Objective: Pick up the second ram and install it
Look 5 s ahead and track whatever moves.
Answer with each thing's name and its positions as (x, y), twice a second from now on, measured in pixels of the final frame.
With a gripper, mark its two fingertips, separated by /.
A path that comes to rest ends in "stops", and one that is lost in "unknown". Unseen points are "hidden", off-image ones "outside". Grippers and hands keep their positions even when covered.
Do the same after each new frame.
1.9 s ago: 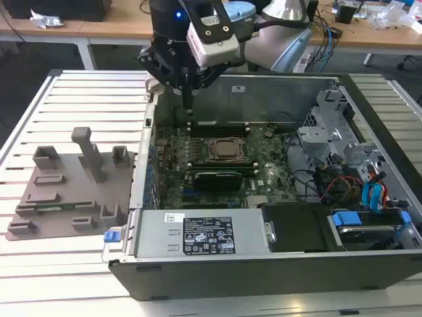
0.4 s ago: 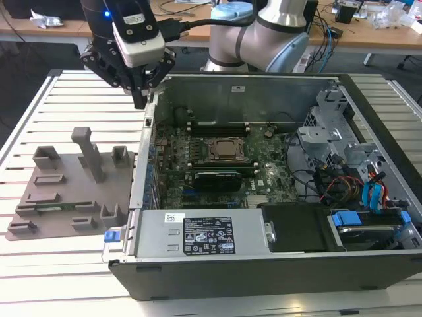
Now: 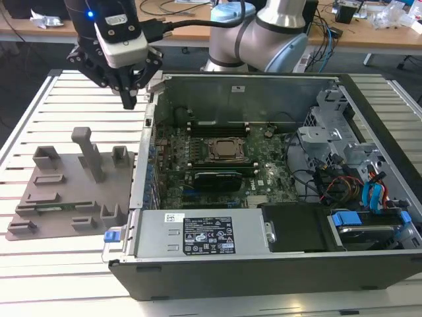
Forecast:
gripper: (130, 107)/(130, 107) (120, 107)/(120, 107) (113, 109)/(113, 109) (108, 113)/(108, 113) (103, 115)/(102, 115) (98, 117)/(98, 117) (87, 120)/(87, 120) (74, 124)/(74, 124) (64, 127)/(64, 127) (55, 133)/(55, 133) (46, 137)/(46, 137)

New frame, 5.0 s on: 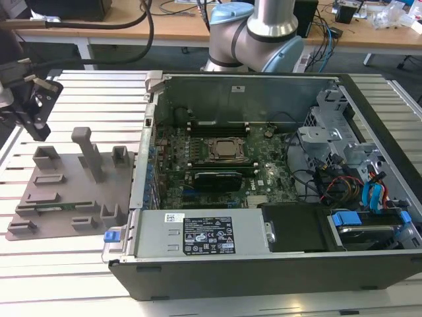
gripper: (46, 137)/(46, 137) (41, 140)/(40, 140) (38, 143)/(38, 143) (37, 144)/(37, 144) stops

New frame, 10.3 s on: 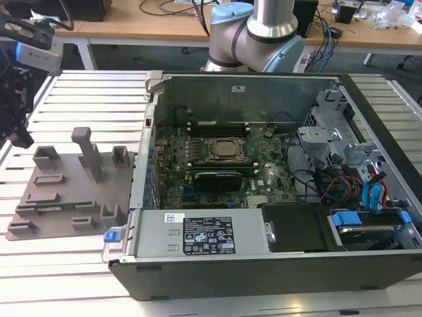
gripper: (29, 144)/(29, 145) (28, 145)/(28, 145) (28, 145)/(28, 145) (27, 145)/(27, 145) (28, 144)/(27, 146) (30, 140)/(25, 150) (33, 145)/(28, 155) (37, 150)/(32, 160) (38, 153)/(34, 163) (41, 156)/(36, 166) (42, 159)/(38, 168)

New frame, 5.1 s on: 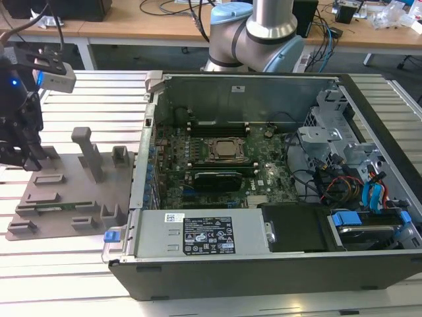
gripper: (43, 159)/(38, 169) (44, 160)/(40, 170) (46, 163)/(42, 173) (47, 165)/(43, 175) (49, 168)/(45, 177) (50, 169)/(46, 179) (51, 171)/(47, 180) (52, 172)/(48, 182) (53, 175)/(50, 184) (54, 176)/(51, 186) (56, 178)/(52, 187)

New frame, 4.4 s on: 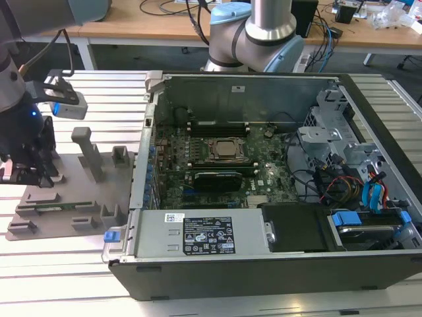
gripper: (54, 176)/(50, 185) (55, 177)/(52, 187) (57, 179)/(53, 189) (58, 181)/(54, 190) (59, 183)/(55, 192) (60, 184)/(56, 194) (61, 187)/(57, 196) (62, 191)/(58, 201) (63, 198)/(59, 207) (63, 201)/(60, 210) (62, 205)/(61, 207)

